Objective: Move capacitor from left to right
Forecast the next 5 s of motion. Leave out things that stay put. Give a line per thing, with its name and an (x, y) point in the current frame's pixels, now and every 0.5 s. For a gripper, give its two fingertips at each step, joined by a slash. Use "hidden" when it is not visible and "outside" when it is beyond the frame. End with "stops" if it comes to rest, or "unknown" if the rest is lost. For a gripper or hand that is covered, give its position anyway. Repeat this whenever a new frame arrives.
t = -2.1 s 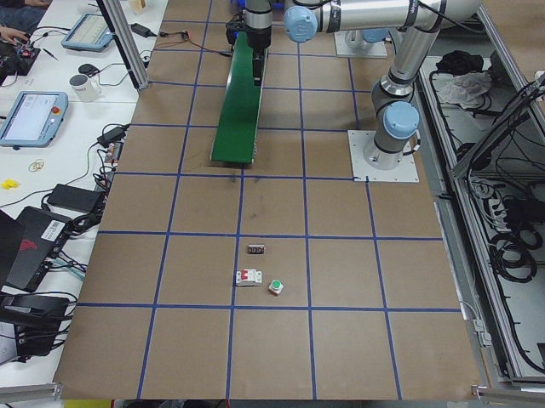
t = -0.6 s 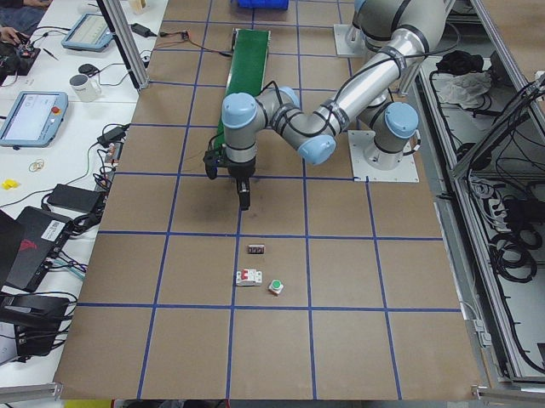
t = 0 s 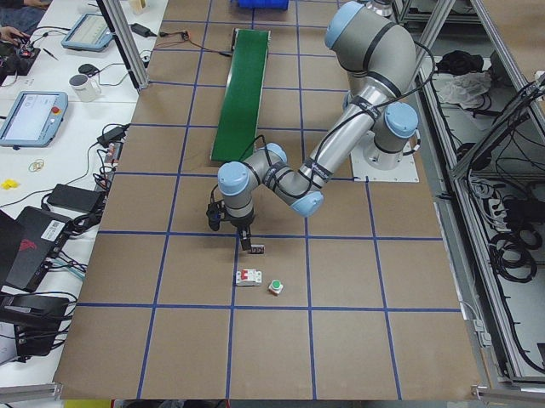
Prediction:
dark cylindrical capacitor: (256, 249) (256, 249) (256, 249) (256, 249) (254, 241) (245, 216) (237, 191) (231, 174) (224, 158) (220, 144) (225, 137)
black two-finger gripper: (246, 250)/(246, 240) (251, 255)/(251, 245) (254, 257)/(254, 247) (257, 258)/(255, 248) (255, 251)/(254, 241) (247, 225)/(246, 217) (239, 199)/(239, 192) (232, 181)/(233, 174) (225, 164)/(227, 158) (220, 149)/(222, 142) (222, 140)/(224, 134)

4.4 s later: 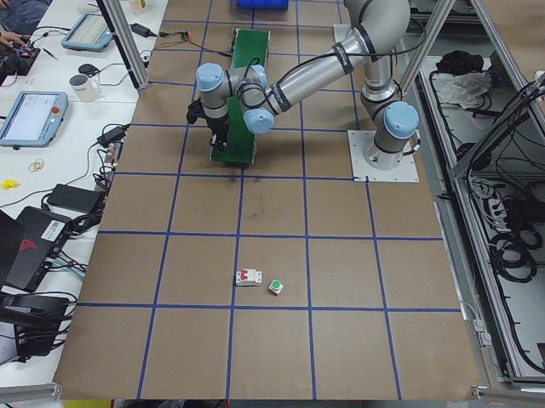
dark cylindrical capacitor: (219, 145) (224, 138) (229, 132) (232, 126) (234, 119) (235, 112) (236, 105) (238, 97) (239, 90) (240, 84) (241, 77)
black two-finger gripper: (220, 150)/(222, 144) (222, 141)/(224, 135) (224, 133)/(226, 126) (227, 119)/(229, 112) (231, 101)/(232, 94) (234, 83)/(236, 76) (234, 78)/(236, 72) stops

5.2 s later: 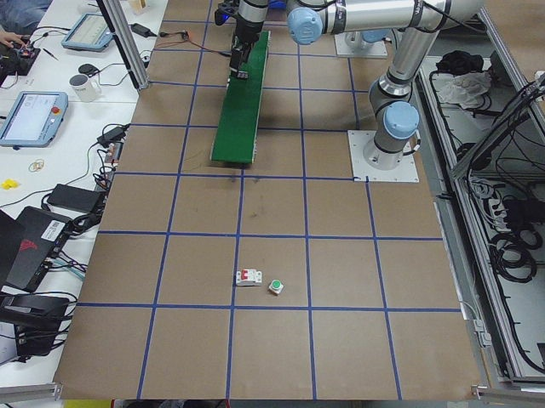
dark cylindrical capacitor: (241, 75) (242, 67) (244, 62) hidden hidden hidden hidden hidden hidden hidden hidden
black two-finger gripper: (233, 76)/(236, 70) (241, 82)/(242, 76) (247, 87)/(248, 80) (251, 89)/(251, 82) (255, 91)/(255, 84) (256, 92)/(256, 85) (256, 91)/(256, 84) stops

